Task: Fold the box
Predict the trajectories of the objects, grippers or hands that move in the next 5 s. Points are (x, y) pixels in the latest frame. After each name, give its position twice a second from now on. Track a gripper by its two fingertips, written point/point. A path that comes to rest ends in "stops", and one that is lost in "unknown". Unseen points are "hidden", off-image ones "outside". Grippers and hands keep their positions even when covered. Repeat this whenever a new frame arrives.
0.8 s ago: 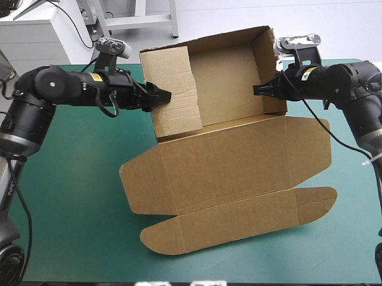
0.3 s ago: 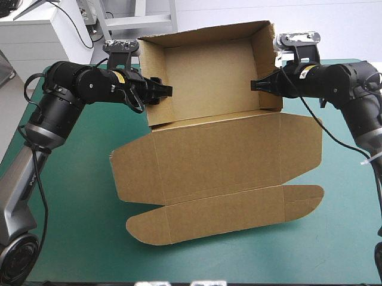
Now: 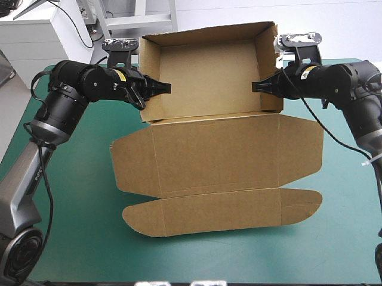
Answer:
brown cardboard box: (215, 135) (219, 163) (218, 189) (219, 189) (219, 189) (219, 188) (219, 188) (219, 189) (227, 191) (258, 186) (305, 179)
left gripper: (153, 97)/(149, 97) (162, 117)/(158, 117) (166, 141)/(162, 141) (168, 125)/(163, 131) (170, 109)/(163, 122) (153, 120)/(150, 138) (105, 176)/(116, 198) (82, 223)/(94, 248) (72, 226)/(84, 256) stops
right gripper: (266, 90)/(270, 90) (264, 112)/(268, 112) (258, 139)/(263, 137) (255, 131)/(260, 129) (251, 122)/(258, 121) (248, 119)/(256, 117) (247, 123)/(256, 120) (251, 126)/(258, 123) (257, 124)/(261, 122) (285, 115)/(289, 113) (342, 114)/(344, 114)

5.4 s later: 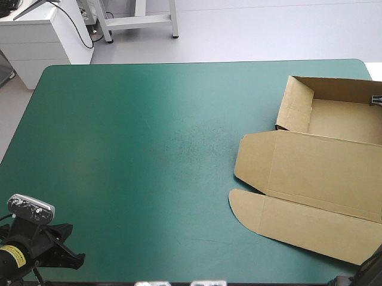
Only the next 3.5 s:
left gripper: (72, 226)/(84, 256) (72, 226)/(84, 256) (72, 226)/(84, 256) (77, 224)/(90, 253) (83, 223)/(95, 249) (89, 223)/(100, 249) (92, 221)/(102, 250) (96, 232)/(106, 258)
right gripper: (381, 114)/(381, 114) (381, 116)/(381, 116) outside outside (298, 135)/(286, 154) (305, 188)/(296, 223) (309, 218)/(299, 262) (308, 223)/(299, 268)

